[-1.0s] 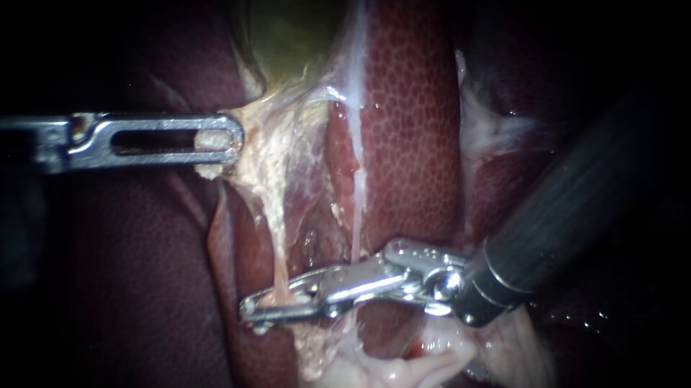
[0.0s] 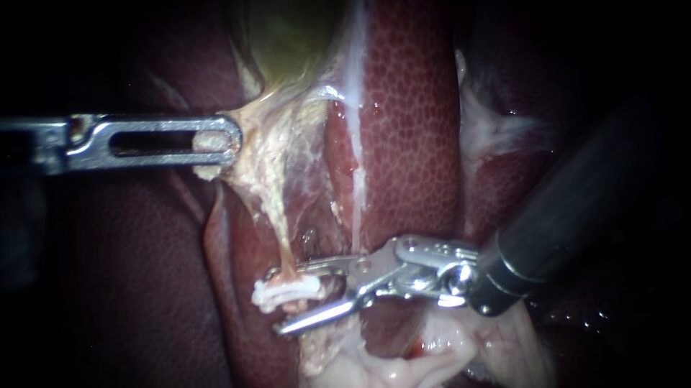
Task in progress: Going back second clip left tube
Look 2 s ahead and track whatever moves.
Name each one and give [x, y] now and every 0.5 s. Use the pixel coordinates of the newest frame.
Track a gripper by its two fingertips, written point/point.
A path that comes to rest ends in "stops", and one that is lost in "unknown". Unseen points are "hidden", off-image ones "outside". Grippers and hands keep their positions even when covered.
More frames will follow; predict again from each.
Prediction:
white surgical clip: [286, 293] [287, 294] [289, 295] [310, 291] [313, 291]
pale yellowish tissue tube: [272, 205] [273, 205] [276, 205] [304, 209] [311, 216]
left gripper: [242, 142]/[236, 134] [241, 142]/[236, 133] [247, 141]/[242, 133] [293, 139]/[287, 131] [321, 154]/[315, 145]
right gripper: [266, 277]/[278, 330] [351, 231]/[363, 293] [408, 193]/[422, 261] [413, 195]/[426, 264] [413, 197]/[428, 266]

